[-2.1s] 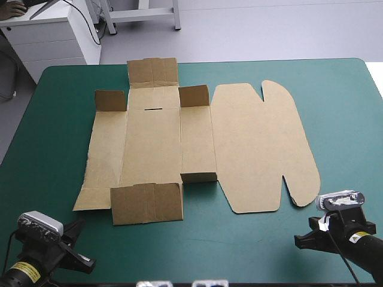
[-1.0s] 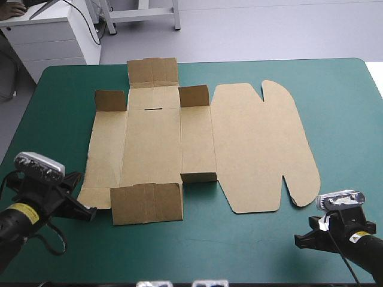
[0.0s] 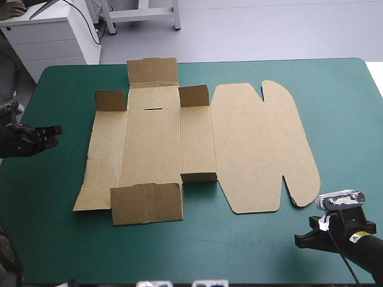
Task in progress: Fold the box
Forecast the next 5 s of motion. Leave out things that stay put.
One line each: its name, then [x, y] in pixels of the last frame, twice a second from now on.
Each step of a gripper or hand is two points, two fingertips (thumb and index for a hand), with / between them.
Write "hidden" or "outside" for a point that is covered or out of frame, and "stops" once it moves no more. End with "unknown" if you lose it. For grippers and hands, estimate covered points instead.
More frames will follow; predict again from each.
brown cardboard box: [197, 145] [197, 145] [197, 145] [198, 145] [212, 142] [222, 138] [229, 137] [234, 136] [234, 136] [226, 135] [236, 153]
left gripper: [61, 129]/[57, 142] [63, 153]/[62, 158] [76, 156]/[65, 167] [100, 156]/[87, 166] [117, 152]/[106, 162] [133, 143]/[122, 155] [140, 144]/[130, 153] [140, 148]/[138, 150] [141, 147]/[138, 150] [136, 129]/[133, 132] [148, 124]/[145, 124]

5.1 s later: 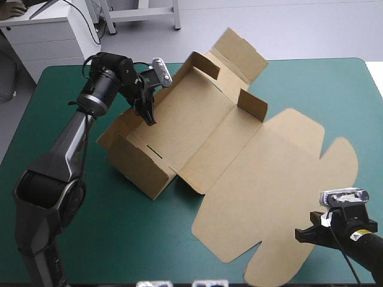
brown cardboard box: [239, 159] [243, 175] [248, 190] [255, 194] stops
left gripper: [153, 124]/[149, 123] [188, 123]/[186, 120] [219, 123]/[219, 119] [235, 130]/[235, 126] [237, 130]/[237, 126] [241, 128]/[241, 123] stops
right gripper: [296, 234]/[311, 216] [296, 232]/[312, 215] [300, 225]/[316, 209] [319, 192]/[341, 174] [323, 133]/[343, 125] [326, 113]/[344, 116] [327, 102]/[343, 113] [325, 108]/[338, 119] [325, 123]/[333, 129] [330, 142]/[335, 145] [327, 161]/[332, 163]

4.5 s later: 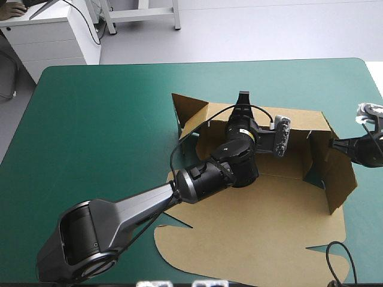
brown cardboard box: [257, 193] [257, 193] [256, 193] [256, 193] [256, 193] [256, 193] [259, 193] [264, 193] [268, 193] stops
right gripper: [330, 143]/[335, 145] [327, 162]/[332, 164] [324, 180]/[330, 182] [322, 187]/[340, 181] [324, 175]/[338, 169] [324, 171]/[333, 169] [323, 173]/[328, 174] [325, 161]/[330, 162] [327, 149]/[332, 151] [326, 150]/[337, 150] [325, 155]/[340, 152]

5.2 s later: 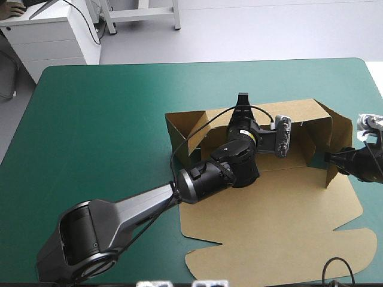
right gripper: [324, 157]/[341, 152] [329, 153]/[347, 149] [334, 149]/[353, 145] [342, 129]/[364, 128] [332, 95]/[343, 103] [322, 94]/[330, 103] [319, 105]/[325, 111] [322, 119]/[327, 123] [330, 128]/[334, 132] [328, 132]/[331, 137] [324, 138]/[327, 142]
human hand: [23, 5]/[26, 9] [23, 5]/[26, 9] [22, 5]/[25, 9] [17, 4]/[17, 9] outside [18, 2]/[21, 6] [20, 4]/[23, 8] [22, 4]/[25, 9] [21, 4]/[24, 8] [22, 5]/[26, 9] [23, 5]/[26, 10]

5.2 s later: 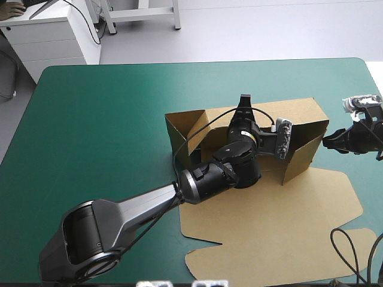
brown cardboard box: [267, 194] [267, 194] [267, 191] [268, 188] [268, 185] [269, 184] [266, 182] [254, 183] [238, 186] [228, 190] [220, 183]
left gripper: [245, 127]/[245, 123] [245, 127]/[245, 123] [244, 128]/[245, 122] [244, 128]/[244, 121] [247, 131]/[248, 120] [263, 139]/[266, 117] [258, 143]/[245, 90] [196, 105]/[164, 49] [124, 81]/[108, 65] [95, 104]/[91, 107] [100, 124]/[97, 127]
right gripper: [323, 141]/[326, 144] [307, 143]/[313, 150] [305, 139]/[310, 145] [303, 134]/[307, 139] [301, 130]/[305, 133] [300, 125]/[304, 128] [295, 121]/[299, 124] [279, 115]/[284, 117] [266, 108]/[273, 112] [259, 105]/[271, 114] [250, 103]/[263, 115]

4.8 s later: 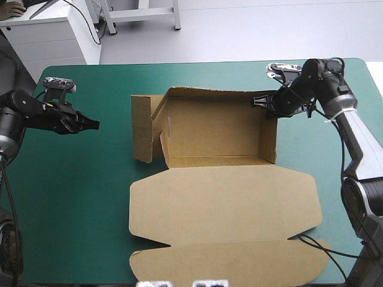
brown cardboard box: [223, 189] [216, 171] [215, 171] [215, 171] [218, 166] [223, 152] [225, 140] [216, 140] [208, 141] [202, 142] [202, 144]
left gripper: [99, 124]/[97, 127] [100, 123]/[98, 126] [100, 123]/[98, 126] [100, 124]/[98, 127] [101, 119]/[99, 123] [103, 107]/[103, 111] [111, 97]/[111, 100] [123, 93]/[123, 97] [132, 90]/[132, 94] [135, 89]/[135, 93] [140, 95]/[140, 99]
right gripper: [251, 102]/[266, 114] [247, 105]/[259, 117] [255, 74]/[269, 83] [252, 85]/[265, 97] [254, 89]/[266, 104] [263, 82]/[274, 96] [269, 74]/[278, 87] [264, 73]/[270, 85] [256, 72]/[262, 82] [241, 72]/[250, 80] [235, 75]/[247, 81]

